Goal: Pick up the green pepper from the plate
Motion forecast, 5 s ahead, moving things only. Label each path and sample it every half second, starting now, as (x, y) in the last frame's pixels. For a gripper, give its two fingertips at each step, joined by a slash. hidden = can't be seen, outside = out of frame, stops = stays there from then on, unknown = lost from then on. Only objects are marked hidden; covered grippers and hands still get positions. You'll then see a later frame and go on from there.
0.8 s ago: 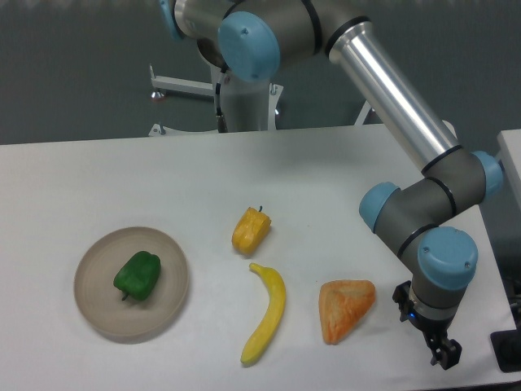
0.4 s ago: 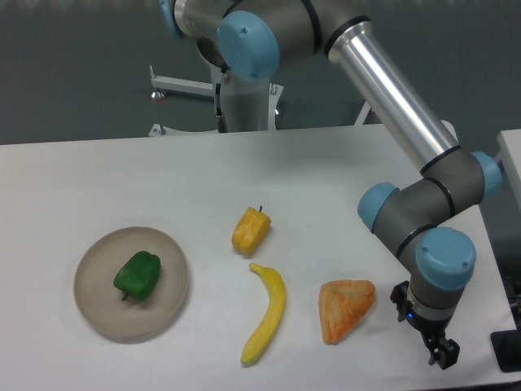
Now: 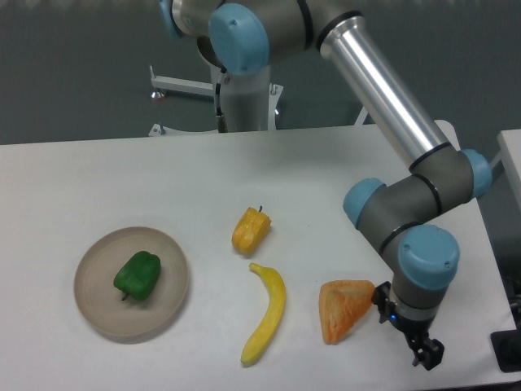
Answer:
green pepper: (138, 275) (138, 275) (138, 275) (138, 275) (138, 275) (138, 275) (138, 275) (138, 275) (136, 276) (131, 276) (154, 273)
gripper: (419, 361)/(388, 322) (352, 350)/(314, 316) (287, 308)/(245, 283) (230, 280)/(186, 262) (191, 271)/(149, 255) (168, 268)/(128, 249) (164, 271)/(125, 252) (157, 275)/(119, 256) (155, 279)/(119, 261) (146, 277)/(127, 267) (163, 273)/(147, 263)

